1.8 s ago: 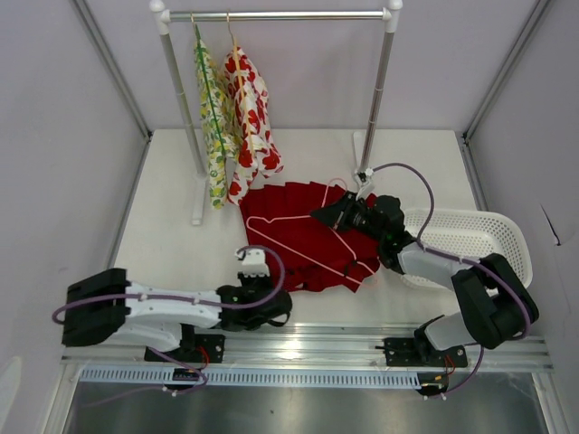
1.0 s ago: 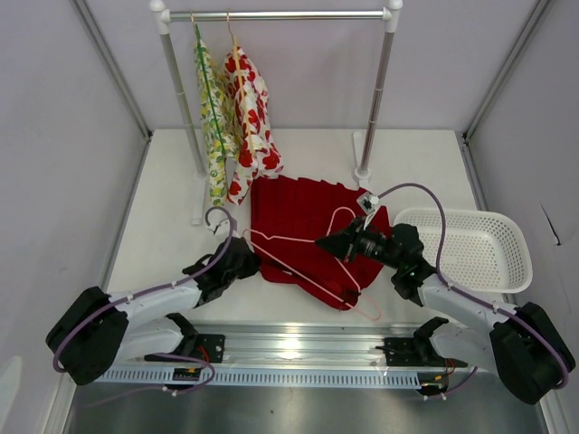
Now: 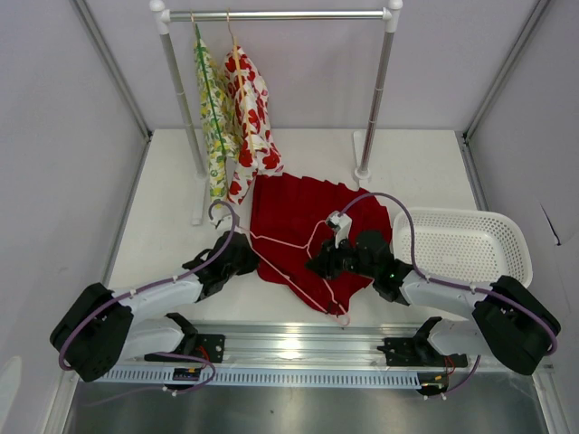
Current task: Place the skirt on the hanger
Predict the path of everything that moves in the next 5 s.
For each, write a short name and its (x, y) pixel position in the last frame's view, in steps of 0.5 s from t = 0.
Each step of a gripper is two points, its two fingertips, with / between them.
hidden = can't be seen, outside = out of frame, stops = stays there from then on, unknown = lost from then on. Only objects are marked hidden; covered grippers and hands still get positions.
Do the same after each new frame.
pink wire hanger: (303, 268) (304, 270) (304, 270) (304, 267) (304, 267) (314, 272) (326, 277) stops
robot's left gripper: (257, 257)/(257, 257) (260, 256)/(260, 256) (260, 257)/(260, 257) (260, 257)/(260, 257) (260, 258)/(260, 258) (258, 258)/(258, 258) (264, 258)/(264, 258) (263, 260)/(266, 259) (262, 268)/(271, 271) (277, 270)/(280, 272) (279, 258)/(285, 261)
robot's right gripper: (305, 264)/(308, 261) (300, 266)/(315, 256) (302, 257)/(320, 254) (300, 248)/(314, 252) (302, 247)/(304, 248) (314, 247)/(314, 247) (323, 254)/(323, 254) stops

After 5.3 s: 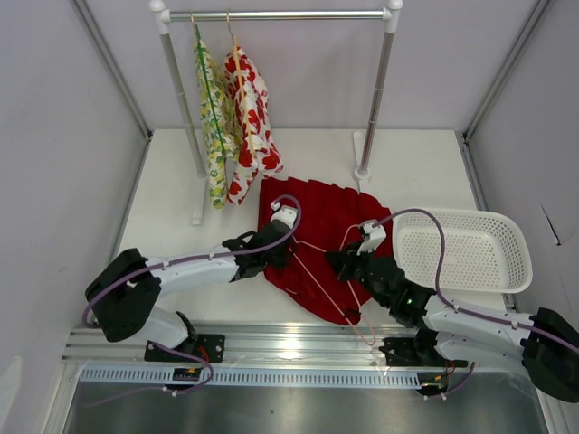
robot's left gripper: (278, 251)/(283, 253) (276, 251)/(282, 251) (280, 248)/(285, 249) (280, 248)/(285, 249) (278, 253)/(285, 254) (282, 257)/(291, 260) (278, 264)/(287, 267) (280, 267)/(287, 270) (287, 261)/(294, 264) stops
robot's right gripper: (328, 252)/(328, 252) (329, 251)/(329, 251) (325, 248)/(325, 248) (319, 247)/(319, 247) (317, 248)/(317, 248) stops

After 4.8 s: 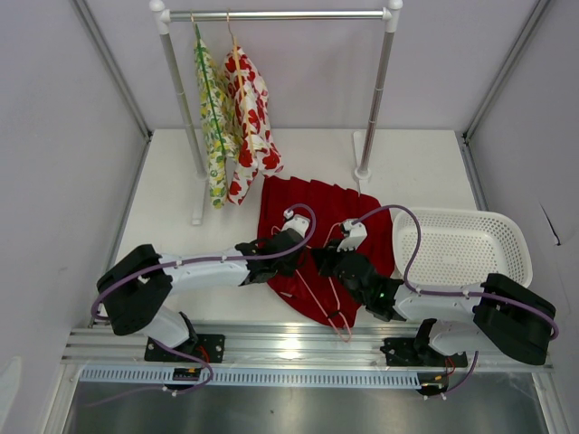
robot's left gripper: (284, 260)/(292, 263) (285, 257)/(291, 260) (287, 258)/(293, 260) (289, 258)/(289, 258) (278, 257)/(278, 257) (277, 258)/(277, 258) (275, 257)/(275, 257) (275, 256)/(275, 256) (275, 253)/(276, 253) (272, 254)/(272, 254) (270, 259)/(272, 259)
robot's right gripper: (313, 249)/(313, 249) (313, 249)/(313, 249) (313, 249)/(313, 249) (312, 250)/(312, 250) (314, 249)/(314, 249) (316, 247)/(316, 247) (317, 248)/(317, 248) (315, 253)/(315, 253) (319, 252)/(319, 252) (322, 251)/(322, 251) (325, 248)/(325, 248)

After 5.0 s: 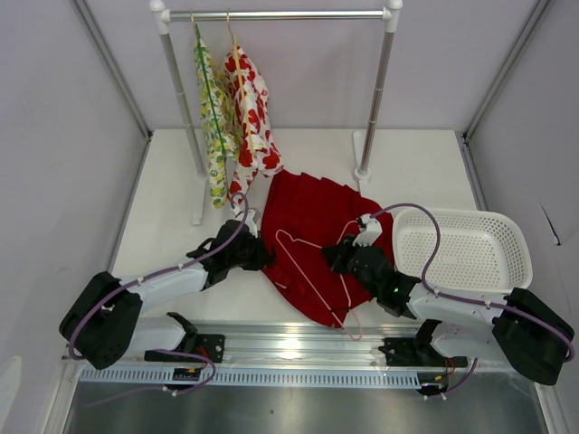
pink wire hanger: (327, 273) (330, 273) (332, 271) (330, 268) (330, 264) (329, 261) stops
robot's left gripper: (270, 259)/(271, 259) (272, 258)/(272, 258) (276, 258)/(278, 258) (281, 256)/(285, 257) (275, 259)/(283, 263) (281, 260)/(288, 264) (279, 260)/(286, 264) (279, 257)/(287, 263) (282, 255)/(291, 261) (284, 254)/(293, 260) (289, 254)/(298, 261)
robot's right gripper: (325, 248)/(325, 248) (328, 246)/(328, 246) (328, 246)/(328, 246) (327, 242)/(327, 242) (326, 240)/(326, 240) (324, 235)/(324, 235) stops

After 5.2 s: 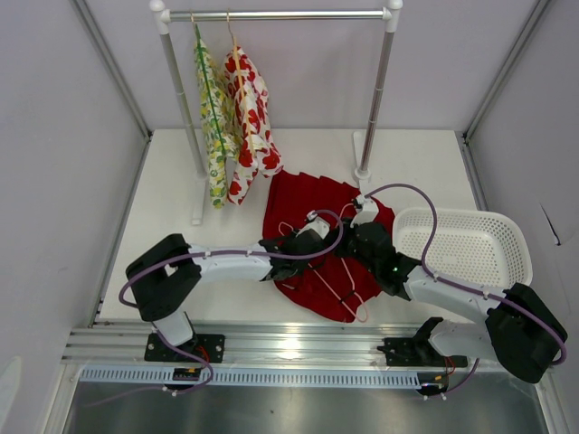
pink wire hanger: (329, 259) (329, 259) (329, 259) (329, 259) (336, 253) (337, 252) (335, 246) (335, 252) (333, 259) (334, 264) (333, 270)
robot's left gripper: (289, 254)/(298, 260) (293, 256)/(294, 257) (294, 251)/(294, 251) (284, 254)/(284, 254) (282, 258)/(282, 258) (284, 259)/(284, 259) (281, 238)/(281, 238) (271, 235)/(271, 235) (270, 234)/(270, 234) (268, 229)/(268, 229) (263, 234)/(263, 234)
robot's right gripper: (324, 235)/(324, 235) (324, 235)/(324, 235) (324, 236)/(324, 236) (324, 236)/(324, 236) (330, 232)/(330, 232) (332, 231)/(332, 231) (332, 223)/(332, 223) (334, 229)/(334, 229) (328, 238)/(328, 238) (329, 244)/(329, 244) (328, 250)/(328, 250)

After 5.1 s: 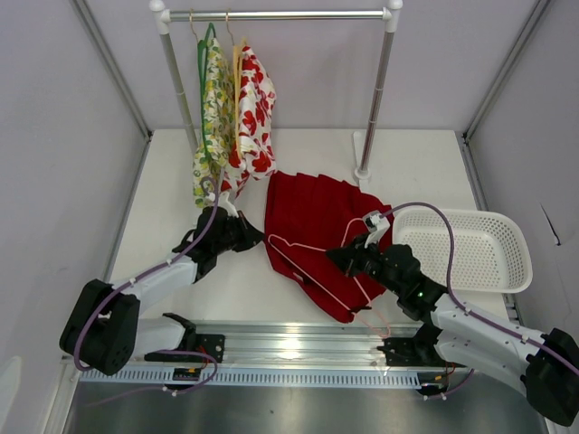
red pleated skirt: (325, 241) (325, 241) (325, 242) (324, 242) (326, 242) (328, 242) (330, 242) (328, 245) (328, 244) (316, 254) (304, 263)
pink wire hanger: (333, 270) (330, 274) (328, 274) (327, 274) (331, 270) (336, 266) (342, 263) (329, 262) (325, 264) stops
robot's left gripper: (262, 235)/(262, 235) (263, 236)/(263, 236) (269, 237)/(269, 237) (268, 235)/(268, 235) (274, 232)/(274, 232) (280, 224)/(280, 224) (286, 213)/(286, 213) (286, 229)/(286, 229) (279, 241)/(279, 241) (266, 217)/(266, 217) (251, 211)/(251, 211)
robot's right gripper: (327, 251)/(327, 251) (323, 256)/(323, 256) (321, 254)/(321, 254) (319, 254)/(319, 254) (318, 248)/(318, 248) (324, 243)/(324, 243) (332, 236)/(332, 236) (314, 233)/(314, 233) (310, 246)/(310, 246) (317, 237)/(317, 237) (315, 243)/(315, 243)

